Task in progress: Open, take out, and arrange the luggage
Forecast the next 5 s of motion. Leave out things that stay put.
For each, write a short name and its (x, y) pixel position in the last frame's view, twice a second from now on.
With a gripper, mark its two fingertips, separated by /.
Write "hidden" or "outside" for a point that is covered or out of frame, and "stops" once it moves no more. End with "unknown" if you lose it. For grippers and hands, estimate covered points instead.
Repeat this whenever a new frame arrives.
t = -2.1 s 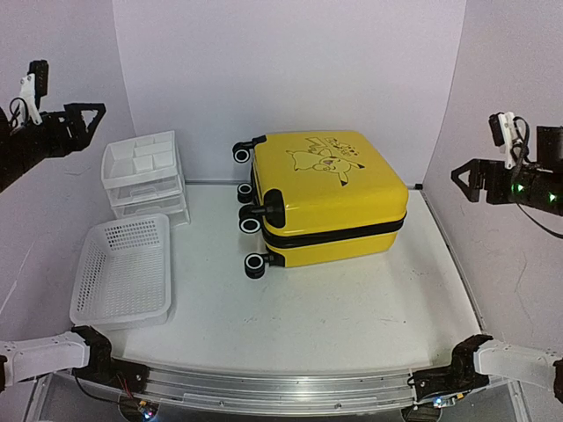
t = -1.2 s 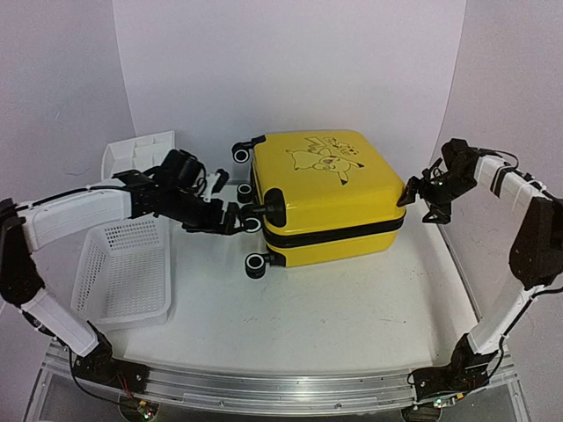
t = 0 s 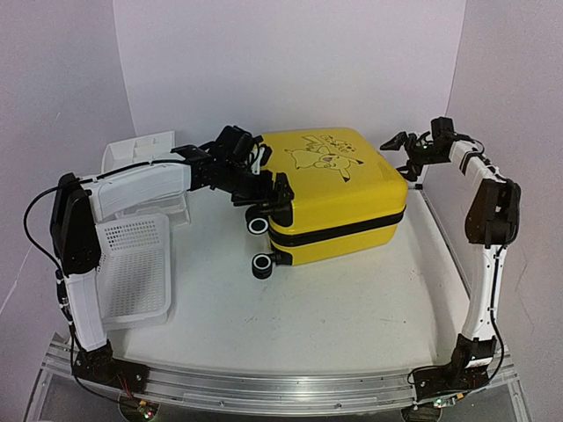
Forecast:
yellow Pikachu suitcase: (326, 193) (319, 201) (315, 208) (314, 214) (313, 215) (313, 215) (319, 213) (326, 210) stops
robot's left gripper: (261, 200)/(292, 197) (251, 196)/(282, 192) (221, 199)/(255, 201) (223, 210)/(257, 207) (228, 228)/(259, 222) (233, 226)/(265, 219) (242, 229)/(273, 226) (229, 202)/(260, 200) (237, 199)/(268, 198) (256, 237)/(285, 241) (256, 232)/(285, 234)
robot's right gripper: (381, 149)/(392, 172) (375, 179)/(393, 199) (416, 225)/(450, 227) (410, 211)/(426, 223) (396, 219)/(405, 229) (390, 221)/(396, 229) (391, 238)/(393, 240) (385, 273)/(395, 279) (380, 262)/(393, 265) (370, 250)/(376, 251) (367, 254)/(374, 254)

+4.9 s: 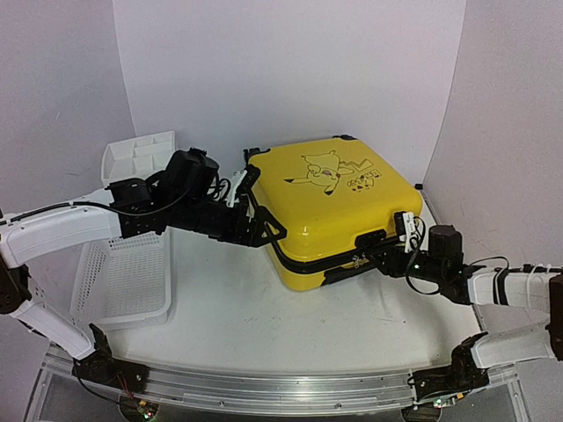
yellow Pikachu suitcase: (331, 209) (331, 209) (331, 209) (331, 210) (337, 212) (337, 213) (322, 210) (316, 208) (325, 211) (330, 213) (314, 206)
robot's left gripper: (256, 232)/(285, 234) (259, 230)/(288, 232) (259, 230)/(288, 232) (258, 229)/(287, 231) (291, 231)/(322, 241) (343, 251)/(370, 272) (304, 239)/(336, 256) (284, 207)/(313, 210) (274, 202)/(304, 201) (256, 223)/(292, 223) (254, 271)/(284, 265)
robot's right gripper: (367, 253)/(374, 254) (362, 261)/(369, 260) (360, 259)/(365, 259) (361, 260)/(361, 260) (386, 261)/(386, 260) (379, 260)/(379, 260) (326, 262)/(326, 262) (330, 262)/(330, 262) (354, 267)/(354, 267) (361, 265)/(361, 265) (323, 255)/(323, 255)

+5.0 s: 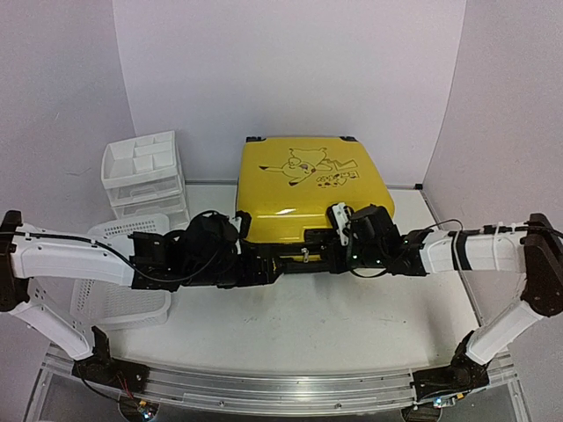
yellow Pikachu suitcase: (313, 206) (311, 204) (309, 202) (308, 201) (311, 202) (312, 203) (306, 201) (303, 200) (296, 200) stops
robot's left gripper: (254, 271)/(284, 265) (273, 282)/(285, 264) (283, 266)/(287, 250) (274, 268)/(280, 253) (281, 259)/(283, 253) (284, 262)/(286, 256) (275, 259)/(276, 253) (270, 259)/(272, 253) (265, 257)/(266, 251) (260, 257)/(271, 247) (245, 254)/(266, 255)
robot's right gripper: (323, 255)/(323, 255) (312, 253)/(312, 253) (313, 254)/(313, 254) (314, 256)/(314, 256) (318, 256)/(318, 256) (351, 255)/(351, 255) (384, 248)/(384, 248) (388, 236)/(388, 236) (376, 224)/(376, 224) (397, 233)/(414, 237) (343, 278)/(364, 283)

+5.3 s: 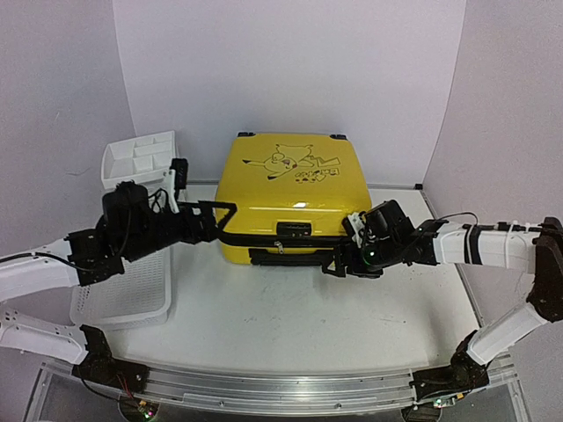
yellow Pikachu suitcase: (293, 200) (293, 200) (296, 199) (296, 200) (296, 200) (304, 200) (326, 203) (334, 204) stops
robot's left gripper: (210, 208)/(236, 209) (217, 206)/(241, 202) (224, 224)/(247, 221) (286, 233)/(308, 236) (214, 190)/(239, 186) (228, 196)/(251, 191) (272, 212)/(298, 211) (331, 268)/(355, 274) (261, 183)/(290, 185) (263, 207)/(287, 204) (279, 232)/(307, 229)
robot's right gripper: (323, 269)/(347, 271) (329, 253)/(357, 256) (349, 223)/(378, 230) (371, 224)/(398, 228) (361, 219)/(384, 228) (357, 211)/(381, 222) (393, 200)/(417, 213) (392, 200)/(414, 213) (397, 170)/(422, 185) (378, 168)/(397, 184) (389, 177)/(405, 188)

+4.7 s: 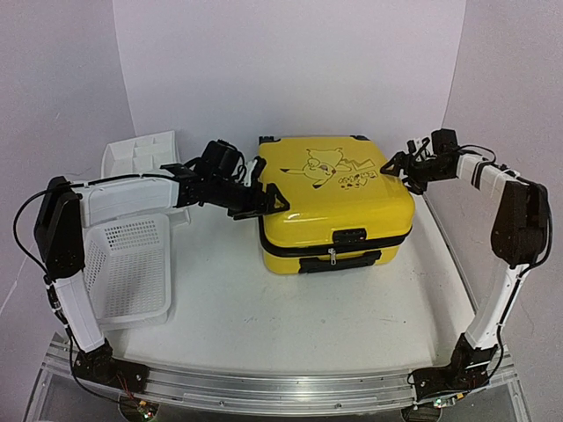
yellow Pikachu suitcase: (333, 204) (335, 208) (302, 214) (299, 214) (299, 214) (328, 221) (342, 229) (327, 232) (317, 229) stops
robot's left gripper: (266, 215)/(291, 210) (338, 276)/(364, 282) (322, 261)/(349, 273) (217, 185)/(246, 182) (222, 202)/(249, 199) (251, 222)/(277, 221) (281, 268)/(310, 273) (268, 269)/(296, 274) (249, 264)/(275, 271) (268, 270)/(281, 276) (266, 276)/(285, 286)
robot's right gripper: (380, 171)/(396, 185) (390, 183)/(405, 191) (381, 217)/(399, 232) (381, 201)/(398, 225) (365, 180)/(379, 204) (386, 193)/(401, 215) (406, 196)/(423, 218) (390, 215)/(407, 237) (378, 222)/(396, 244) stops

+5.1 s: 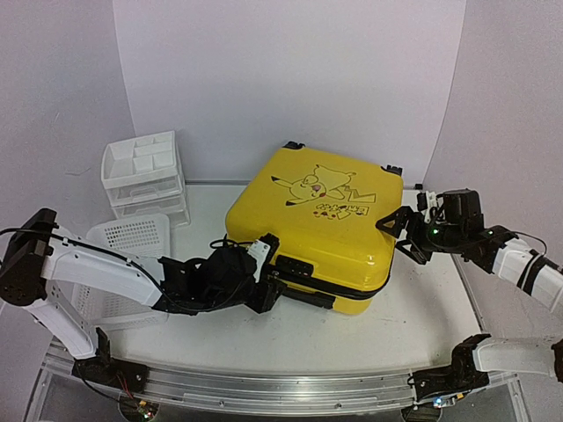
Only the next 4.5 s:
robot's left gripper: (266, 277)/(284, 286) (266, 276)/(280, 284) (270, 278)/(274, 281) (273, 280)/(276, 282) (270, 281)/(273, 282) (269, 281)/(271, 282) (265, 280)/(268, 281) (259, 277)/(261, 278) (253, 271)/(255, 271) (233, 258)/(235, 258)
robot's right gripper: (377, 225)/(396, 246) (378, 227)/(397, 247) (379, 229)/(398, 248) (387, 241)/(411, 249) (375, 252)/(394, 239) (311, 318)/(318, 286) (288, 308)/(290, 285) (277, 299)/(279, 280) (279, 286)/(280, 282) (306, 286)/(307, 284)

